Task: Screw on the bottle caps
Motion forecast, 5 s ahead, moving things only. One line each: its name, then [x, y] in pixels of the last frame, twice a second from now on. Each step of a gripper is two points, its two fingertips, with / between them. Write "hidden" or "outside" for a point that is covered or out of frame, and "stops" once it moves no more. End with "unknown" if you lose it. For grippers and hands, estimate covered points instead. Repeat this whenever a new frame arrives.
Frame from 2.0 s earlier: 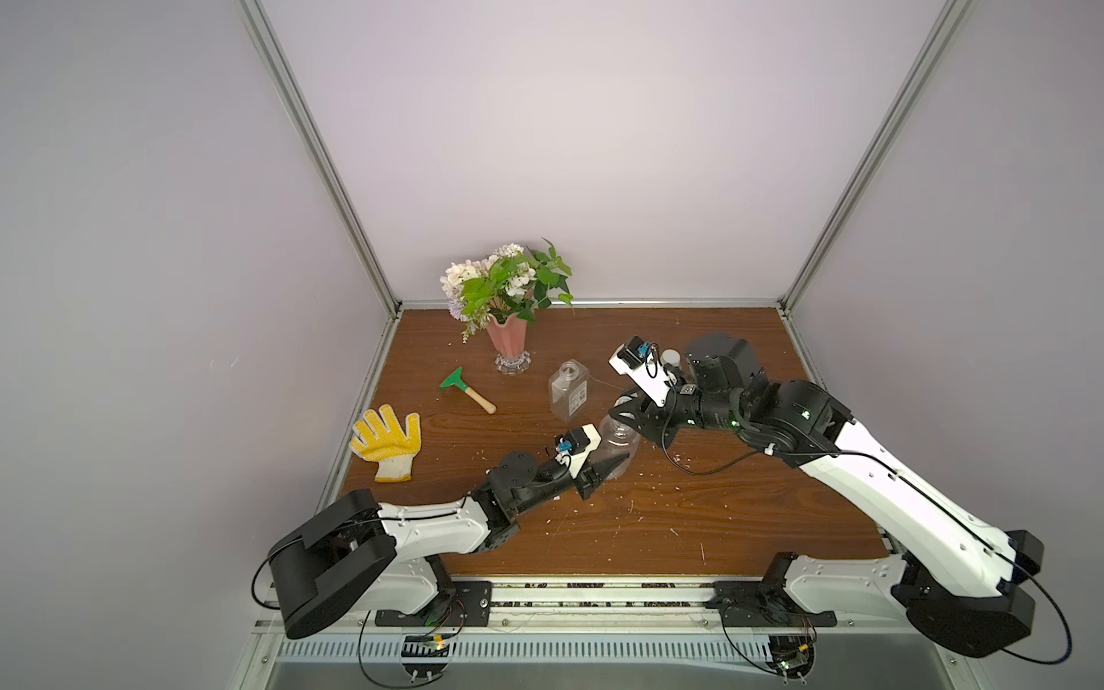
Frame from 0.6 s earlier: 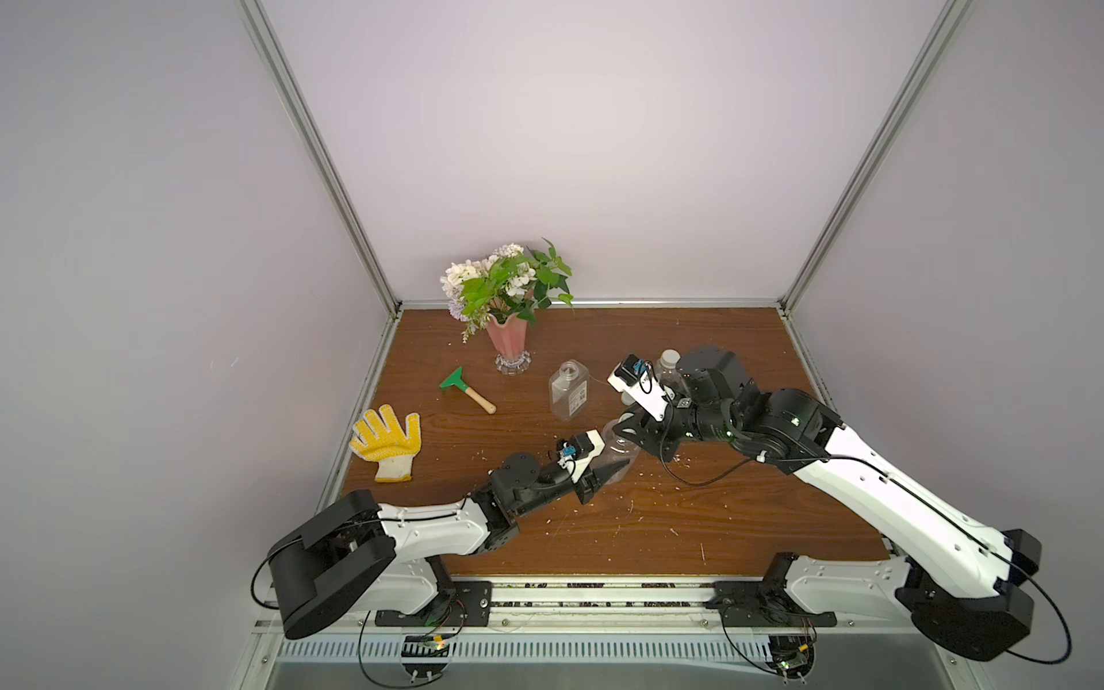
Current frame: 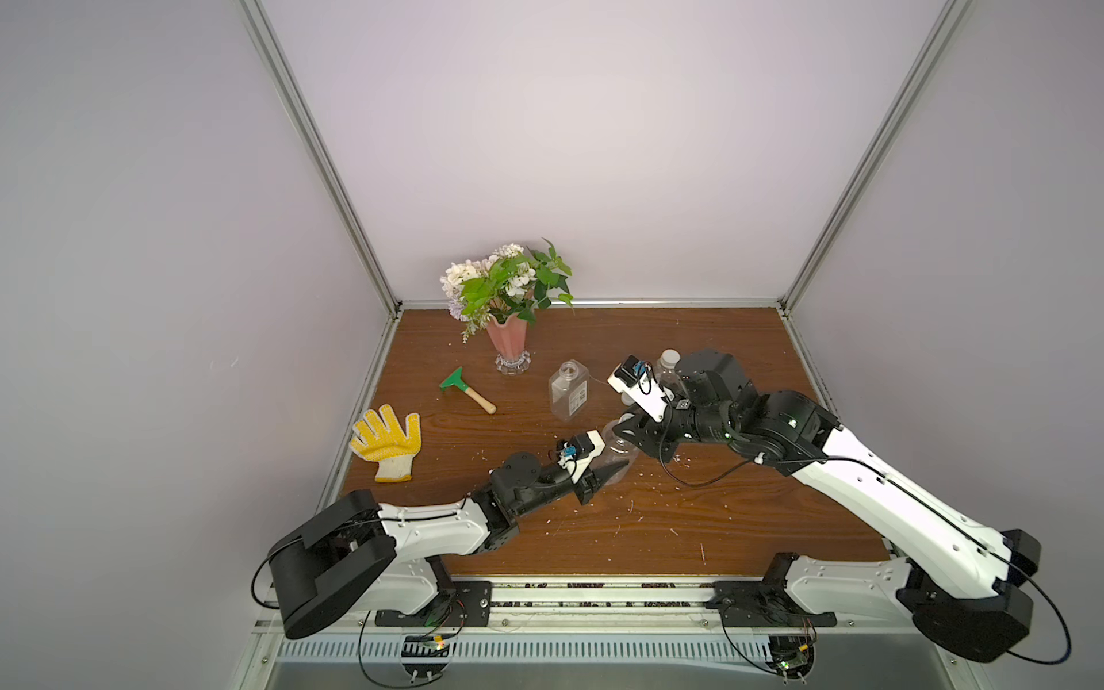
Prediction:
clear round plastic bottle: [616, 448] [616, 448] [602, 446] [598, 451] [604, 458] [605, 459] [604, 455] [596, 445] [589, 437] [587, 428] [593, 424]
white bottle cap: [628, 419] [628, 419] [608, 415] [601, 419] [610, 426] [612, 428] [611, 424] [604, 411] [598, 401] [595, 394] [599, 391]
robot's left gripper: [614, 440]/[625, 458] [616, 440]/[627, 458] [607, 435]/[618, 452] [600, 440]/[610, 462] [609, 446]/[617, 469] [609, 446]/[617, 469] [608, 444]/[617, 466] [597, 432]/[608, 450] [585, 423]/[598, 438] [584, 421]/[598, 436] [587, 410]/[601, 424]
robot's right gripper: [612, 431]/[622, 416] [607, 439]/[626, 409] [618, 409]/[638, 368] [628, 443]/[624, 390] [605, 453]/[598, 413] [601, 447]/[597, 414] [600, 439]/[598, 420] [591, 419]/[596, 403] [582, 404]/[595, 394] [582, 399]/[598, 389] [610, 415]/[644, 383]

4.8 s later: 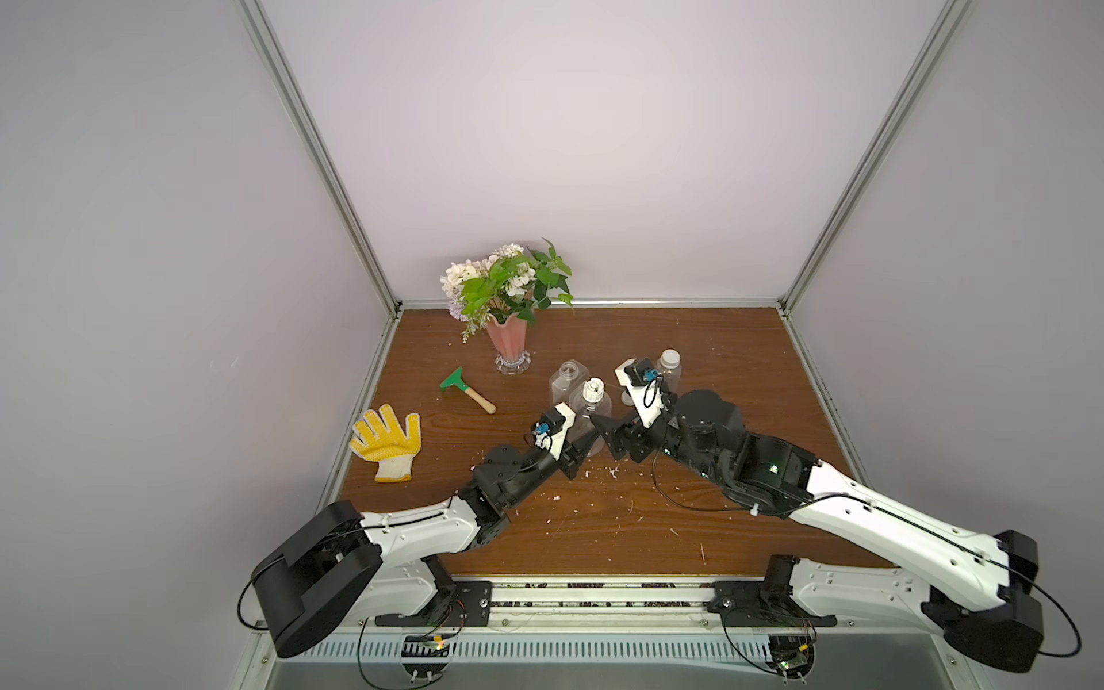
clear round plastic bottle: [588, 419] [600, 431] [607, 440] [614, 448] [613, 447] [612, 446] [608, 442] [595, 430] [586, 420] [589, 419] [601, 432]
white bottle cap: [593, 386] [607, 398] [615, 410] [623, 421] [622, 418] [622, 416] [619, 411] [606, 396] [595, 386] [595, 386] [609, 400]
robot's left gripper: [585, 410]/[600, 424] [599, 421]/[612, 438] [613, 436]/[622, 457] [616, 438]/[624, 460] [617, 438]/[624, 460] [617, 439]/[625, 460] [610, 430]/[620, 449] [590, 410]/[604, 426] [584, 409]/[598, 423] [586, 406]/[601, 419] [601, 422]/[613, 439]
robot's right gripper: [592, 415]/[625, 387] [629, 422]/[653, 381] [616, 445]/[617, 395] [610, 439]/[609, 411] [612, 440]/[611, 408] [614, 431]/[614, 411] [610, 419]/[613, 402] [585, 400]/[597, 389] [580, 394]/[594, 385] [582, 422]/[619, 389] [633, 416]/[662, 373]

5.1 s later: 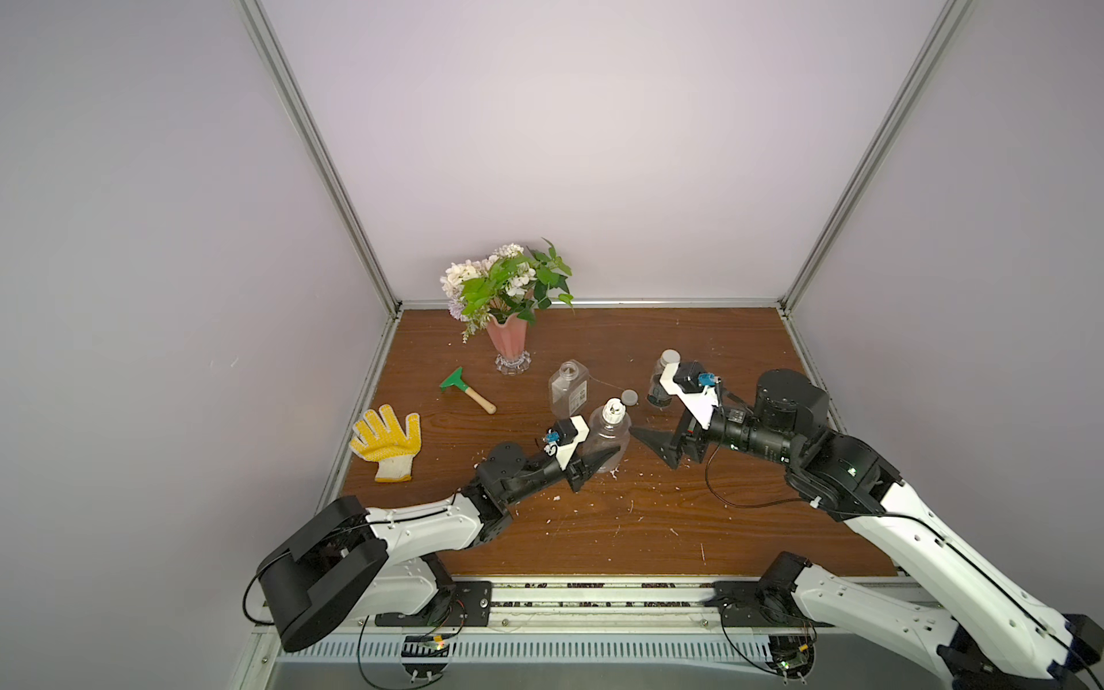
robot's left gripper: [606, 428]/[617, 445] [615, 442]/[623, 463] [615, 443]/[623, 463] [615, 443]/[623, 464] [607, 432]/[617, 450] [593, 420]/[606, 434] [591, 421]/[605, 435] [596, 410]/[610, 423] [613, 426]/[623, 444] [623, 442]/[629, 462] [623, 442]/[629, 462]
robot's right gripper: [630, 431]/[652, 380] [615, 443]/[620, 404] [614, 436]/[616, 416] [614, 434]/[615, 416] [608, 415]/[614, 400] [593, 405]/[604, 396] [592, 405]/[604, 395] [608, 415]/[637, 389] [628, 431]/[642, 385] [620, 439]/[621, 405] [619, 436]/[619, 410]

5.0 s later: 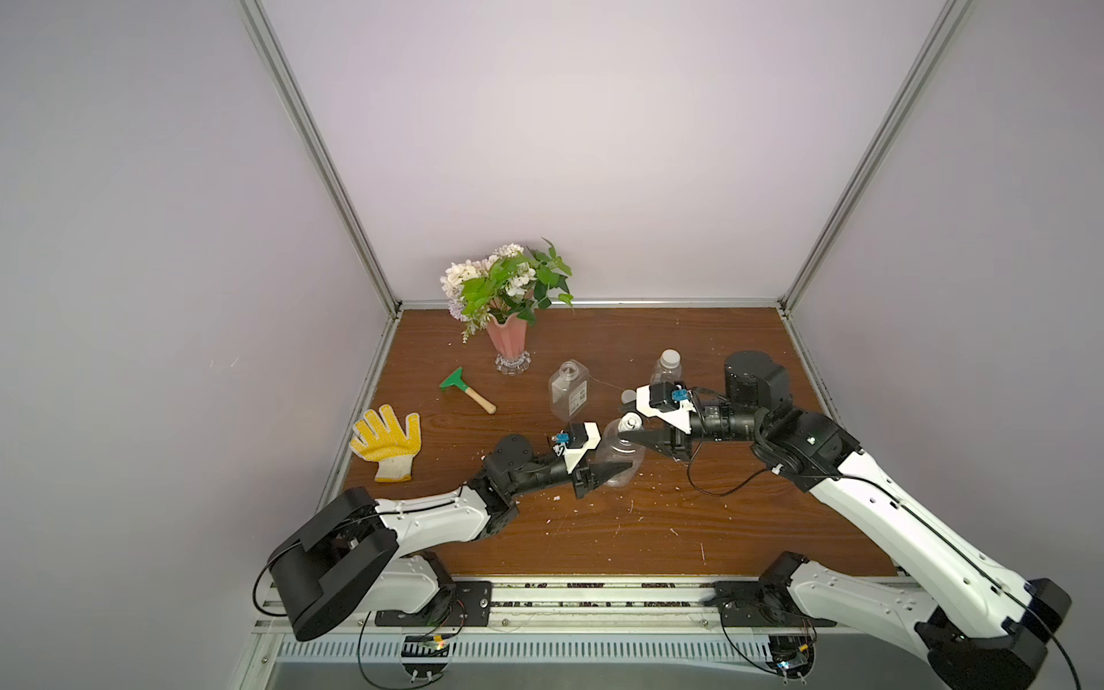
clear round plastic bottle: [621, 452] [619, 450] [614, 445] [605, 436] [601, 431] [599, 418] [605, 428] [617, 449] [618, 452] [616, 451] [610, 444]
white bottle cap: [631, 421] [630, 421] [624, 412] [619, 402] [617, 397] [608, 385] [612, 395] [624, 419] [625, 423] [625, 421] [620, 413]
robot's left gripper: [623, 442]/[629, 462] [622, 440]/[629, 460] [618, 434]/[626, 454] [606, 421]/[617, 437] [600, 419]/[612, 433] [598, 406]/[611, 420] [605, 416]/[617, 431] [621, 442]/[627, 462] [621, 443]/[628, 464] [620, 441]/[627, 461] [610, 432]/[620, 448]
robot's right gripper: [619, 436]/[619, 410] [617, 432]/[618, 414] [613, 423]/[614, 405] [607, 410]/[614, 397] [600, 403]/[612, 395] [595, 417]/[625, 394] [625, 430]/[648, 387] [612, 449]/[610, 397] [607, 442]/[606, 411] [606, 437]/[606, 418] [600, 419]/[605, 403]

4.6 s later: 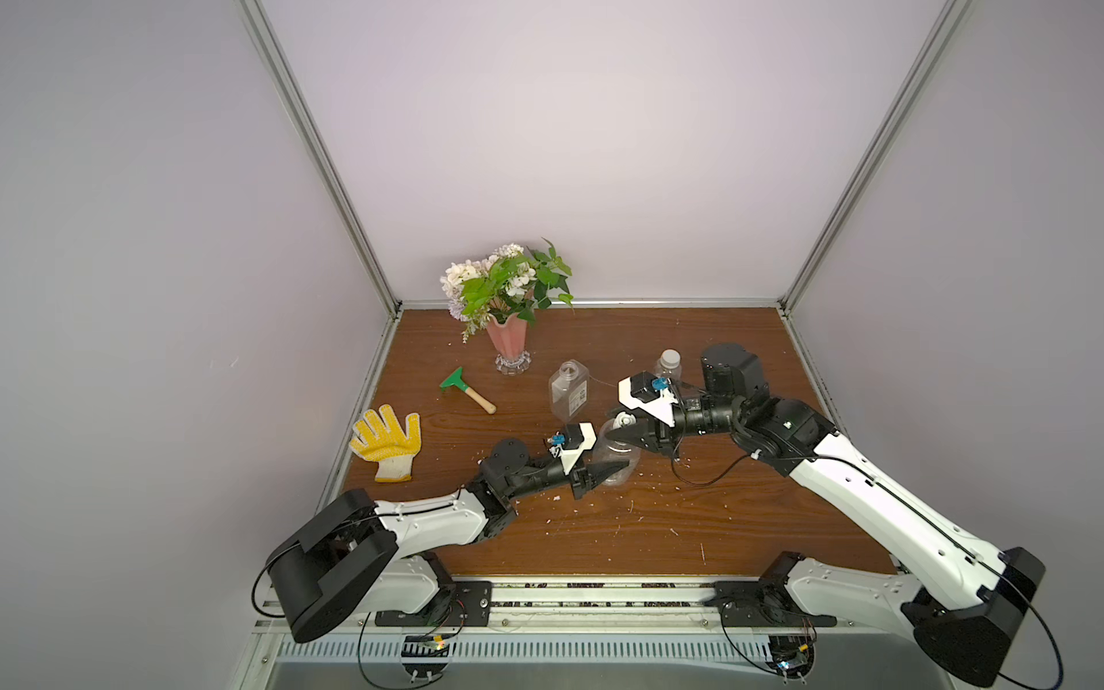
clear round plastic bottle: [616, 450] [609, 443] [601, 436] [599, 427] [608, 433] [618, 450] [618, 452] [609, 437] [600, 427] [600, 414] [613, 437]
white bottle cap: [624, 421] [619, 411] [614, 401] [608, 392] [615, 401] [626, 419] [628, 421] [621, 403] [618, 391] [611, 379] [622, 405]
robot's left gripper: [619, 440]/[626, 460] [607, 429]/[617, 445] [598, 423]/[610, 437] [596, 414]/[609, 427] [606, 422]/[617, 437] [622, 447]/[628, 467] [622, 442]/[629, 462] [608, 426]/[619, 443] [598, 414]/[611, 428] [598, 403]/[612, 416] [617, 429]/[626, 447]
robot's right gripper: [605, 436]/[605, 417] [598, 415]/[605, 401] [594, 403]/[606, 394] [600, 405]/[628, 382] [622, 432]/[639, 388] [616, 445]/[615, 404] [615, 437]/[614, 418] [606, 412]/[613, 398] [599, 395]/[612, 388] [608, 415]/[643, 390] [628, 435]/[648, 385]

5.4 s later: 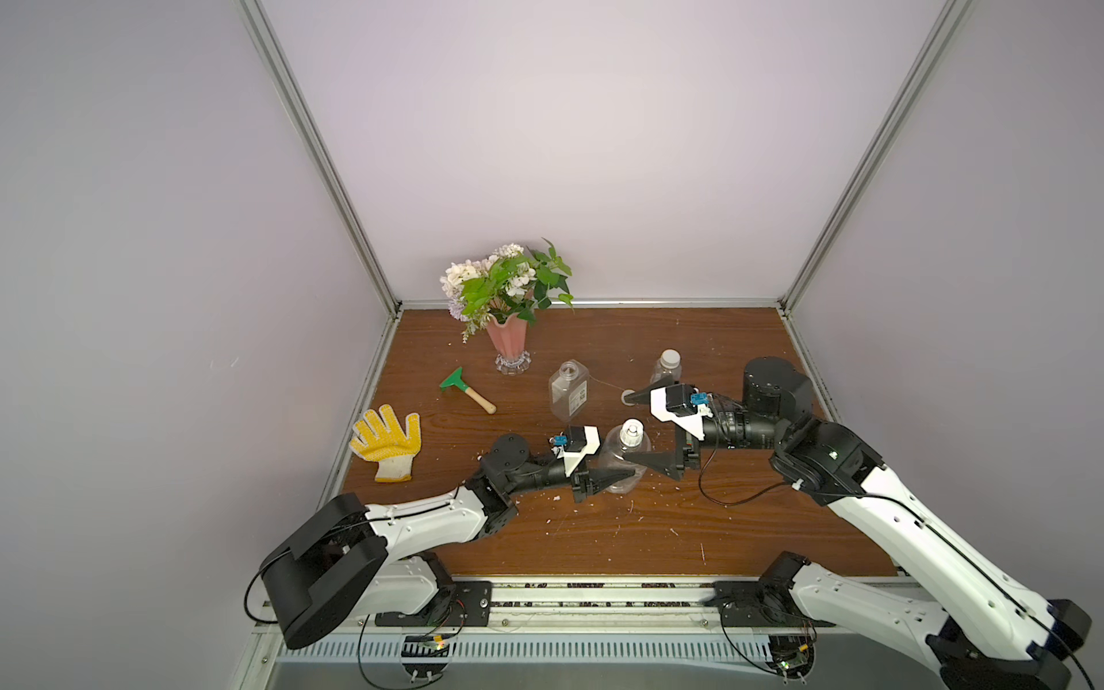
clear round plastic bottle: [624, 459] [624, 459] [621, 451] [611, 431] [604, 421] [603, 431] [605, 444] [618, 458] [616, 456] [607, 438] [598, 426]
white bottle cap: [633, 430] [634, 428] [632, 419] [624, 397] [619, 386] [612, 400] [609, 415] [622, 431] [623, 427] [616, 405] [610, 391]
robot's left gripper: [627, 447]/[632, 468] [629, 448]/[633, 469] [628, 445]/[633, 465] [615, 419]/[625, 437] [605, 407]/[618, 422] [595, 396]/[609, 410] [609, 432]/[617, 453] [622, 446]/[626, 468] [623, 447]/[627, 468] [614, 428]/[622, 447] [597, 412]/[609, 426]
robot's right gripper: [625, 455]/[626, 400] [620, 453]/[618, 413] [617, 438]/[617, 419] [604, 410]/[613, 396] [600, 390]/[614, 382] [608, 422]/[643, 384] [625, 447]/[635, 389] [613, 457]/[608, 414] [608, 443]/[606, 421] [598, 422]/[602, 405] [587, 395]/[599, 386]

